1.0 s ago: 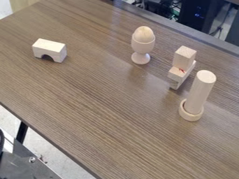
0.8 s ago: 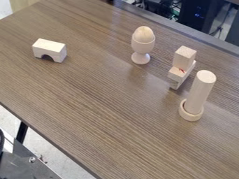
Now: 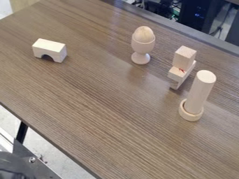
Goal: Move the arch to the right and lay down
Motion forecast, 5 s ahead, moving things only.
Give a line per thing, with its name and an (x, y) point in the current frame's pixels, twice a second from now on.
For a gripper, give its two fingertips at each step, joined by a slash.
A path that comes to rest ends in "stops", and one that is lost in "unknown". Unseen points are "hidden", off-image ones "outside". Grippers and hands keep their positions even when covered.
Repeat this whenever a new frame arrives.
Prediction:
wooden arch block: (50, 50) (50, 50) (50, 50) (50, 50) (50, 50) (56, 56) (56, 56) (59, 43) (67, 45) (80, 55) (92, 74)
black robot gripper: outside outside (36, 7)/(48, 0) (34, 27)/(45, 14) (35, 52)/(47, 36) (42, 64)/(52, 46) (47, 58)/(54, 43) (50, 44)/(57, 31) (58, 44)/(65, 33) (70, 54)/(79, 42) (81, 73)/(92, 60)

